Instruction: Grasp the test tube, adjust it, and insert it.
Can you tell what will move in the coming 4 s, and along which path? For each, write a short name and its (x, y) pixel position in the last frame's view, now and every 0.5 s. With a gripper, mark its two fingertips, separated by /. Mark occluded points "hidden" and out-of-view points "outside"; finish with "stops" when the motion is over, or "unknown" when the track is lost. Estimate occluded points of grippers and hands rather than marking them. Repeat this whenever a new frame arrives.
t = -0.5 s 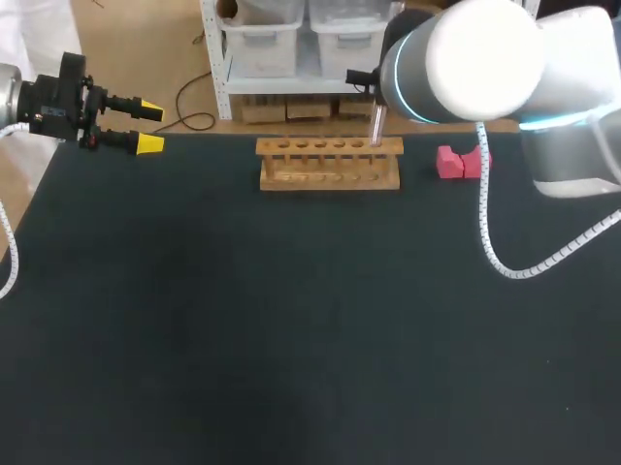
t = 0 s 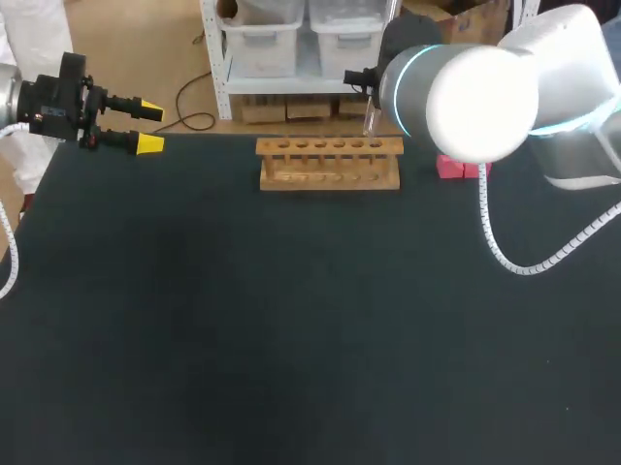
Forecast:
clear glass test tube: (382, 66) (376, 69) (371, 73) (369, 76) (367, 79) (365, 85) (363, 94) (361, 110) (360, 122)
robot's right gripper: (374, 79)/(387, 81) (367, 81)/(379, 82) (363, 85)/(375, 86) (362, 87)/(374, 87) (360, 90)/(372, 90) (358, 97)/(370, 97) (357, 106)/(369, 106) (354, 118)/(365, 118) (349, 129)/(368, 129)

